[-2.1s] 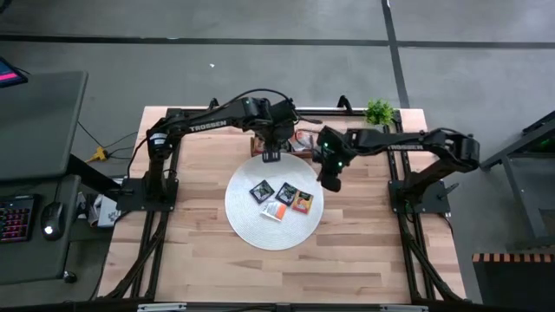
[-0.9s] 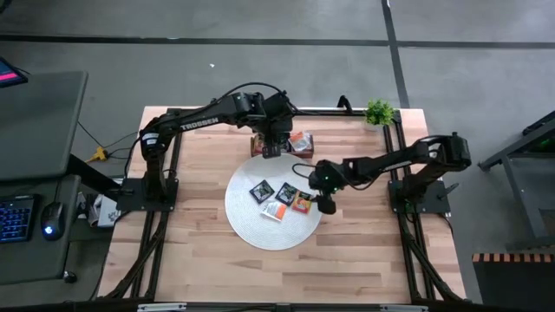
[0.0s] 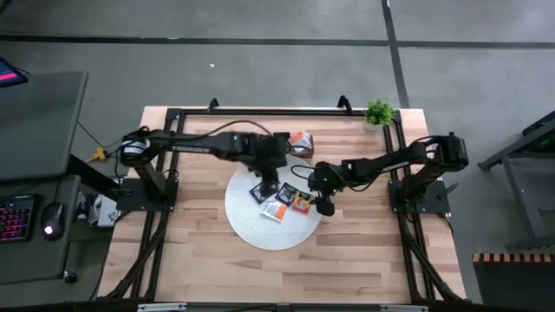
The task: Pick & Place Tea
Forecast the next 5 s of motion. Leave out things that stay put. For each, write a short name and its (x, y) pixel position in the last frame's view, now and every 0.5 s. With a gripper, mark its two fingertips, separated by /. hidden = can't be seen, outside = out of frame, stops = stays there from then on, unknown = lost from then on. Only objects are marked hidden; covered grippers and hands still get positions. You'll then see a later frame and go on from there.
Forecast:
robot's left gripper: (277, 174)/(278, 182) (285, 197)/(288, 205) (292, 205)/(296, 213) (298, 200)/(303, 208) (298, 206)/(301, 214) stops
robot's right gripper: (309, 203)/(309, 192) (309, 201)/(310, 190) (307, 195)/(308, 183) (312, 192)/(314, 180) (312, 194)/(314, 182) (312, 199)/(314, 189) (309, 196)/(316, 190) (308, 197)/(317, 192) (305, 200)/(314, 196) (299, 198)/(306, 195) (304, 197)/(304, 197)

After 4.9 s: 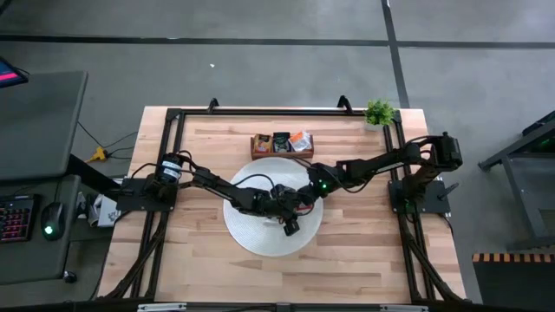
yellow and red tea packet: (303, 205) (307, 195) (312, 185) (317, 176) (317, 169) (317, 168) (317, 169) (314, 168) (298, 157) (274, 141) (264, 140)
robot's left gripper: (297, 206)/(300, 214) (297, 207)/(300, 215) (297, 208)/(300, 216) (298, 191)/(302, 199) (305, 168)/(308, 176) (315, 162)/(317, 169) (315, 162)/(316, 165) (312, 161)/(312, 161) (301, 155)/(301, 155) (268, 131)/(268, 131) (258, 135)/(258, 135)
robot's right gripper: (303, 197)/(305, 196) (305, 195)/(305, 195) (312, 183)/(312, 183) (319, 175)/(319, 175) (319, 168)/(319, 168) (319, 165)/(319, 165) (318, 165)/(318, 165) (319, 162)/(319, 162) (325, 166)/(327, 155) (344, 166)/(346, 154) (351, 164)/(352, 152)

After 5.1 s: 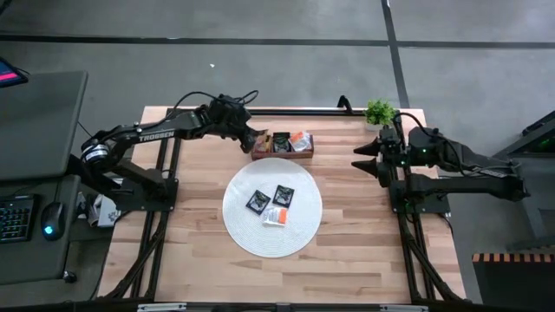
robot's left gripper: (258, 133)/(258, 133) (261, 134)/(261, 134) (262, 140)/(262, 140) (263, 137)/(264, 138) (261, 133)/(265, 139) (255, 118)/(260, 124) (248, 135)/(253, 143) (239, 164)/(245, 171) (238, 195)/(243, 203) (249, 214)/(253, 222) (253, 218)/(257, 226)
robot's right gripper: (351, 164)/(352, 152) (351, 163)/(352, 152) (350, 163)/(352, 152) (350, 163)/(352, 152) (350, 163)/(352, 152) (350, 164)/(352, 152) (346, 171)/(347, 159) (341, 178)/(341, 166) (324, 190)/(323, 174) (303, 212)/(304, 197) (292, 209)/(292, 201)

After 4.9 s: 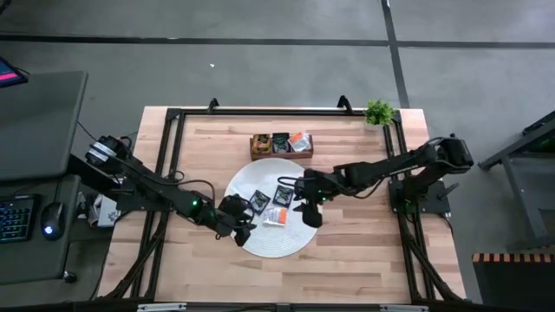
black tea packet: (258, 202) (258, 202) (258, 202) (258, 202) (258, 202) (258, 202) (257, 202) (257, 202) (256, 202) (253, 208) (242, 231)
robot's left gripper: (252, 218)/(257, 226) (252, 217)/(257, 225) (255, 219)/(260, 226) (260, 222)/(266, 227) (261, 218)/(267, 222) (261, 219)/(267, 223) (261, 222)/(267, 226) (256, 218)/(263, 220) (258, 214)/(265, 215) (263, 217)/(271, 218) (270, 219)/(274, 220)
robot's right gripper: (293, 211)/(294, 202) (288, 203)/(288, 203) (286, 209)/(286, 209) (284, 211)/(284, 211) (283, 214)/(283, 214) stops

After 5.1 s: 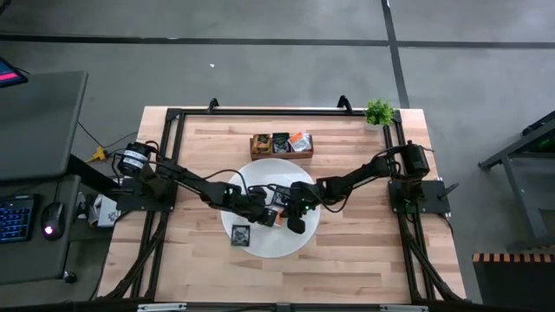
white and orange tea packet: (272, 218) (271, 218) (271, 218) (275, 213) (277, 203) (281, 190) stops
robot's left gripper: (271, 219)/(272, 220) (272, 220)/(272, 220) (272, 221)/(272, 221) (267, 215)/(267, 215) (272, 202)/(272, 202) (275, 188)/(275, 188) stops
robot's right gripper: (281, 216)/(281, 216) (280, 218)/(280, 218) (279, 223)/(279, 220) (285, 215)/(285, 207) (291, 203)/(290, 195) (288, 198)/(286, 190) (285, 185)/(284, 176) (281, 186)/(280, 177) (278, 184)/(277, 177) (276, 185)/(275, 179) (275, 182)/(275, 182)

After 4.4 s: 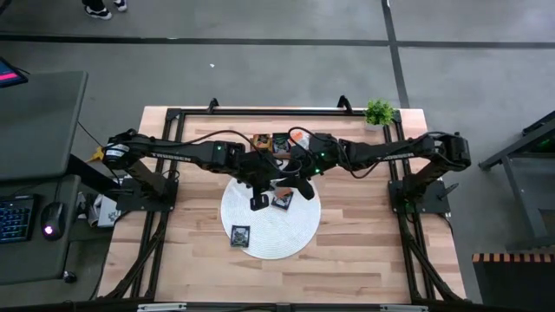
white and orange tea packet: (281, 189) (281, 189) (281, 189) (281, 189) (290, 166) (300, 143) (300, 142) (300, 141) (299, 143) (298, 145) (297, 147)
robot's left gripper: (274, 188)/(274, 188) (273, 188)/(273, 188) (273, 186)/(273, 186) (273, 182)/(273, 191) (267, 166)/(271, 181) (261, 155)/(268, 168) stops
robot's right gripper: (276, 185)/(275, 179) (275, 182)/(275, 181) (275, 181)/(275, 181) (275, 181)/(275, 181) (279, 170)/(279, 170) (299, 138)/(299, 138) (300, 135)/(300, 135) (297, 132)/(297, 132) (297, 130)/(297, 130) (293, 139)/(293, 139) (296, 139)/(296, 139)

